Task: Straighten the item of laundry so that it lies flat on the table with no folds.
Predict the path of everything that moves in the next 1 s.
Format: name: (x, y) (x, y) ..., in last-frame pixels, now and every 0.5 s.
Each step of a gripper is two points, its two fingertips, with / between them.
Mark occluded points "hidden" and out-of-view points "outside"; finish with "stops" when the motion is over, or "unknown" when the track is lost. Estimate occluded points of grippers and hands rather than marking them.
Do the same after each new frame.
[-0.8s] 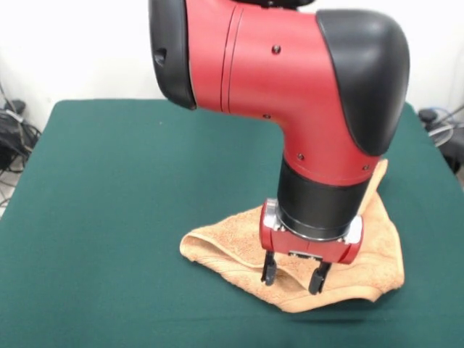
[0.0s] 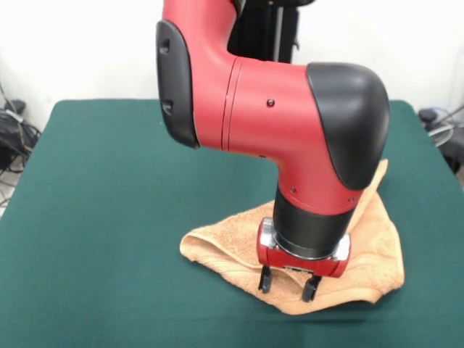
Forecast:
gripper: (304, 299)/(272, 294) (304, 292)/(272, 287) (306, 287)/(272, 281)

